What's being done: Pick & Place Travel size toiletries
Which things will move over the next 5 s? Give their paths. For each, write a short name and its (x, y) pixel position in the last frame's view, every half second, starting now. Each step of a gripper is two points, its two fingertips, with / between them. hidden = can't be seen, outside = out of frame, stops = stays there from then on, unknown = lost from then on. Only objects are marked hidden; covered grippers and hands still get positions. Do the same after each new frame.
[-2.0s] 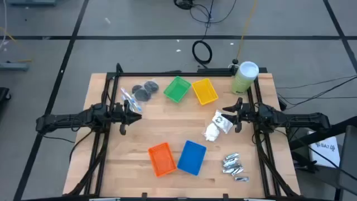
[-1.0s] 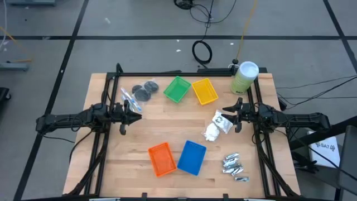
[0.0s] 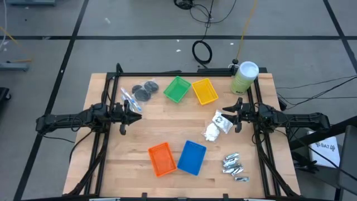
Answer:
silver sachet: (230, 162) (230, 162) (230, 162) (230, 162) (230, 162) (230, 162) (230, 162) (230, 162) (230, 162) (226, 159) (221, 154)
silver sachet: (234, 166) (234, 166) (234, 166) (234, 166) (234, 166) (234, 166) (234, 166) (234, 166) (233, 165) (233, 158) (233, 150)
silver sachet: (232, 156) (232, 156) (232, 156) (232, 156) (232, 156) (232, 156) (232, 156) (232, 156) (232, 156) (227, 153) (221, 150)
robot's right gripper: (222, 113)/(223, 108) (222, 113)/(223, 108) (222, 113)/(223, 108) (224, 110)/(225, 105) (224, 110)/(224, 106) (230, 121)/(226, 116) (228, 150)/(223, 143) (235, 182)/(235, 177) (240, 192)/(241, 187) (232, 182)/(232, 175) (219, 176)/(218, 169)

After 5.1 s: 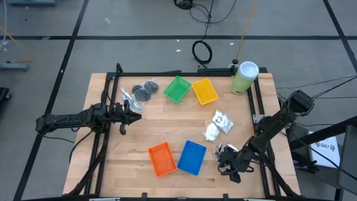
robot's right gripper: (220, 175)/(218, 168) (219, 168)/(219, 162) (217, 164)/(218, 158) (216, 160)/(216, 159) (214, 163)/(213, 161) (204, 153)/(204, 150) (191, 155)/(190, 153) (188, 157)/(188, 155) (189, 157)/(188, 155) (189, 158)/(188, 154) (198, 156)/(197, 151)

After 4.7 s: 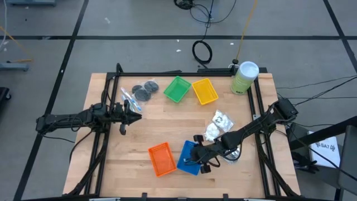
silver sachet: hidden hidden hidden hidden hidden (210, 157) (207, 161) (203, 160) (199, 158) (194, 154) (192, 152)
robot's right gripper: (189, 158)/(188, 153) (208, 153)/(208, 149) (212, 155)/(214, 148) (212, 152)/(213, 147) (212, 151)/(213, 149) (206, 159)/(206, 157) (201, 166)/(200, 164) (199, 167)/(198, 164) (194, 163)/(193, 160) (183, 160)/(182, 158) (186, 153)/(186, 151)

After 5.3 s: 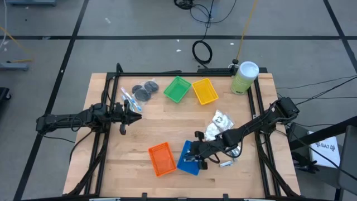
robot's right gripper: (187, 153)/(187, 151) (187, 153)/(186, 151) (187, 154)/(187, 151) (187, 155)/(187, 151) (187, 157)/(186, 151) (192, 158)/(191, 151) (213, 159)/(214, 153) (229, 149)/(232, 143) (231, 145)/(234, 140) (232, 142)/(235, 138) (226, 148)/(229, 144)

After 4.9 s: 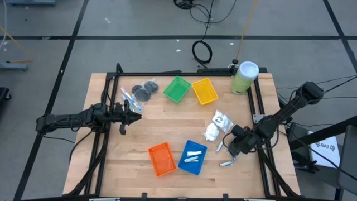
silver sachet: hidden hidden hidden hidden hidden hidden hidden hidden (213, 159) (199, 150) (192, 155)
robot's right gripper: (229, 145)/(232, 141) (224, 148)/(225, 144) (226, 147)/(228, 142) (233, 146)/(235, 142) (234, 147)/(238, 143) (236, 145)/(237, 144) (231, 148)/(231, 147) (219, 155)/(219, 153) (210, 161)/(209, 159) (195, 151)/(195, 149) (190, 151)/(190, 148)

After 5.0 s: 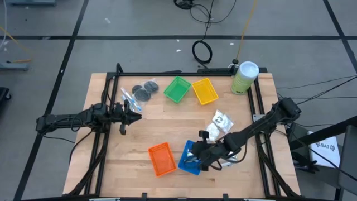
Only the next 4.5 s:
robot's right gripper: (190, 151)/(190, 148) (190, 154)/(191, 151) (190, 154)/(190, 150) (213, 164)/(213, 157) (220, 169)/(220, 161) (222, 170)/(222, 163) (228, 167)/(227, 161) (227, 163)/(227, 162) (226, 163)/(226, 162) (220, 166)/(220, 164)

